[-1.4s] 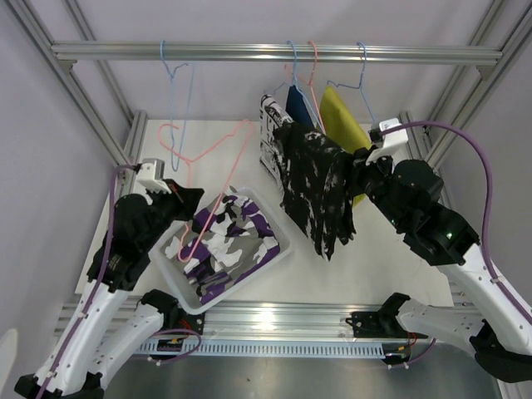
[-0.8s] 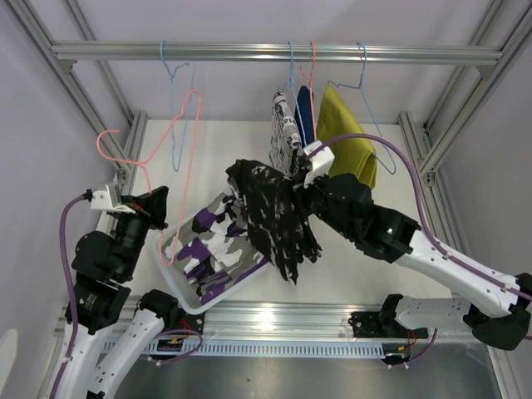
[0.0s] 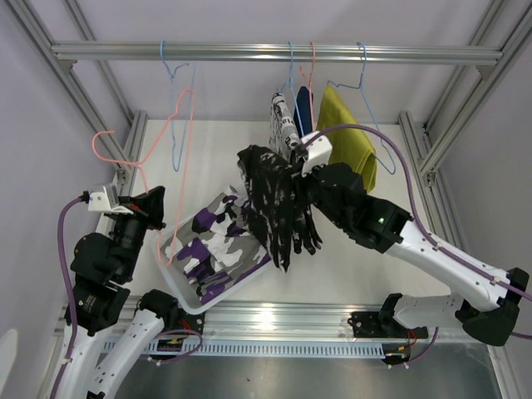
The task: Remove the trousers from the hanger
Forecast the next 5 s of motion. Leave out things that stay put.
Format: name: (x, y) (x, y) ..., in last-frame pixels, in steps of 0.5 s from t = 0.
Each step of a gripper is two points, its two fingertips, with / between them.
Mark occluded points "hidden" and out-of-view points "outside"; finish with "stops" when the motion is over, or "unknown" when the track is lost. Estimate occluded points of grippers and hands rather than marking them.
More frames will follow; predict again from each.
black tie-dye trousers: (276, 204) (261, 210) (247, 216) (234, 224) (225, 234) (218, 245) (213, 252) stops
robot's right gripper: (289, 176)/(292, 175) (297, 169)/(300, 168) (237, 200)/(239, 198) (209, 213)/(211, 211) (195, 233)/(197, 230) (189, 257)/(191, 255) (179, 289)/(198, 262) (188, 272)/(195, 262) (189, 263)/(189, 263) (191, 274)/(191, 274) (193, 278)/(193, 278)

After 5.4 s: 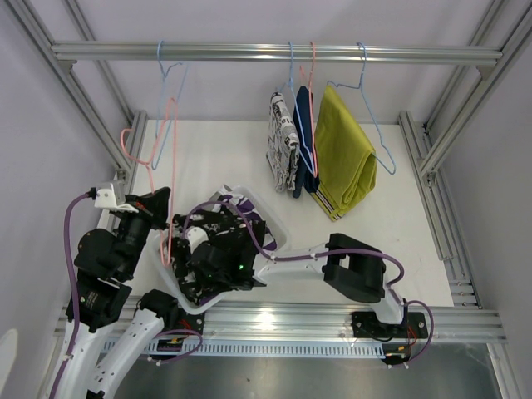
pink wire hanger: (159, 171) (159, 171) (159, 171) (159, 171) (161, 171) (173, 169) (186, 136) (201, 110) (212, 98) (216, 98) (218, 104)
robot's left gripper: (168, 187)/(168, 187) (168, 187)/(168, 187) (168, 187)/(168, 187) (168, 187)/(168, 187) (169, 187)/(169, 187) (180, 187)/(180, 187) (188, 154)/(188, 154) (209, 113)/(209, 113) (217, 100)/(217, 100) (221, 106)/(221, 106) (224, 116)/(224, 116)
robot's right gripper: (197, 276)/(197, 276) (210, 247)/(210, 247) (231, 257)/(231, 257) (213, 234)/(213, 234) (221, 244)/(221, 244) (231, 236)/(231, 236) (276, 218)/(276, 218) (314, 218)/(314, 218) (314, 221)/(314, 221) stops

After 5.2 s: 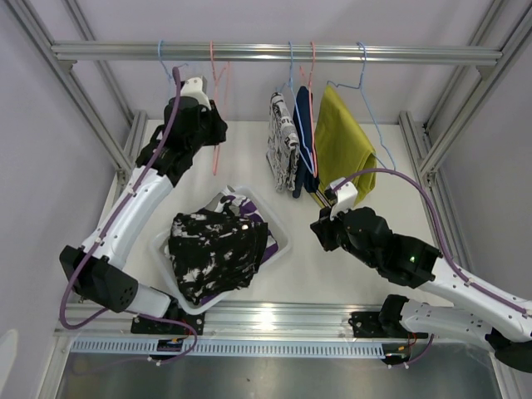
newspaper-print trousers: (283, 141) (283, 141) (283, 141) (283, 141) (283, 142) (288, 142) (294, 136) (293, 136) (284, 139) (274, 139) (267, 143)
blue wire hanger: (296, 111) (296, 111) (296, 111) (296, 111) (297, 111) (300, 110) (298, 109) (292, 108) (281, 107) (270, 101) (256, 95)
robot's left gripper: (220, 126)/(226, 125) (200, 139)/(228, 137) (229, 117)/(256, 119) (285, 118)/(308, 120) (303, 113)/(319, 114) (313, 111)/(320, 112) (311, 116)/(311, 116) (302, 112)/(302, 112) (285, 105)/(285, 105) (272, 97)/(272, 97) (260, 75)/(260, 75)
robot's right gripper: (312, 225)/(313, 224) (308, 229)/(323, 221) (346, 213)/(373, 206) (353, 215)/(384, 210) stops

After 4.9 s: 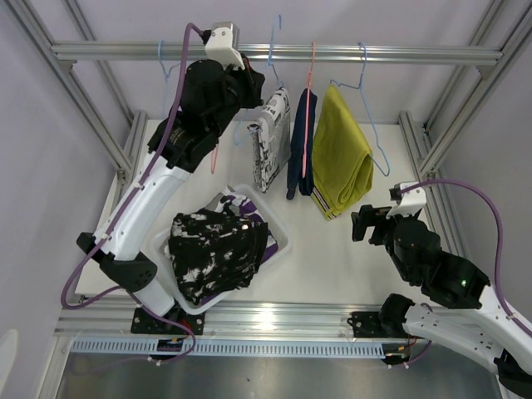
newspaper-print trousers: (270, 140) (259, 152) (241, 169) (248, 183) (261, 194) (262, 194) (261, 193) (261, 193) (260, 192) stops
blue wire hanger: (262, 90) (241, 109) (220, 138) (225, 157) (235, 171) stops
robot's left gripper: (261, 75)/(261, 75) (243, 89)/(243, 89) (210, 120)/(210, 120) (226, 149)/(226, 149) (225, 156)/(225, 156) stops
robot's right gripper: (353, 212)/(386, 209) (354, 213)/(386, 210) (338, 203)/(369, 197) (276, 214)/(307, 198) (241, 206)/(272, 190) (240, 223)/(273, 206) (253, 223)/(282, 209) (256, 210)/(286, 198) (265, 202)/(288, 195) (264, 192)/(291, 185) (264, 189)/(293, 183)

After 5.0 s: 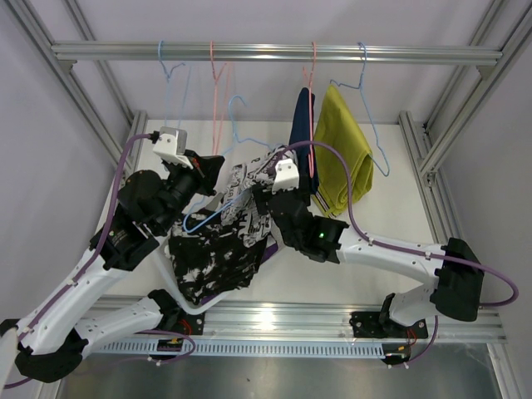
newspaper-print trousers: (257, 190) (255, 191) (254, 192) (254, 192) (256, 191) (256, 190) (258, 190) (264, 191) (278, 191) (287, 191) (285, 195)
robot's right gripper: (264, 189)/(292, 182) (261, 190)/(290, 183) (254, 192)/(282, 184) (254, 191)/(282, 183) (255, 189)/(273, 183) (263, 182)/(276, 179) (270, 181)/(273, 180) (272, 181)/(275, 180) (293, 172)/(296, 172) (296, 174)/(300, 173) (295, 172)/(295, 172)

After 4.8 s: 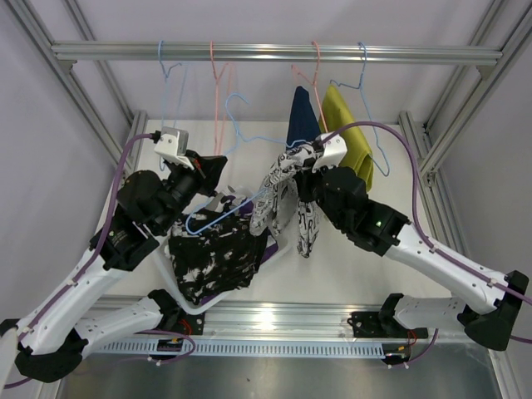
newspaper-print trousers: (288, 195) (282, 195) (291, 180) (300, 171) (309, 178) (325, 184) (310, 194) (284, 206) (251, 222) (233, 233) (227, 239)
blue wire hanger: (241, 168) (240, 170) (255, 169) (271, 170) (270, 176) (255, 184) (205, 161) (172, 152) (154, 157) (146, 162) (146, 165)
robot's left gripper: (224, 156)/(224, 156) (224, 158)/(224, 158) (227, 155)/(227, 155) (268, 185)/(268, 185) (258, 202)/(258, 202) (228, 204)/(228, 204) (186, 179)/(186, 179) (164, 179)/(164, 179) (145, 186)/(145, 186) (144, 191)/(144, 191) (145, 194)/(145, 194)
robot's right gripper: (297, 171)/(299, 170) (293, 173)/(294, 173) (306, 125)/(306, 125) (311, 123)/(312, 123) (322, 125)/(323, 125) (339, 132)/(339, 132) (311, 160)/(312, 160) (274, 165)/(274, 165) (221, 203)/(222, 203) (193, 244)/(193, 244) (188, 267)/(188, 266)

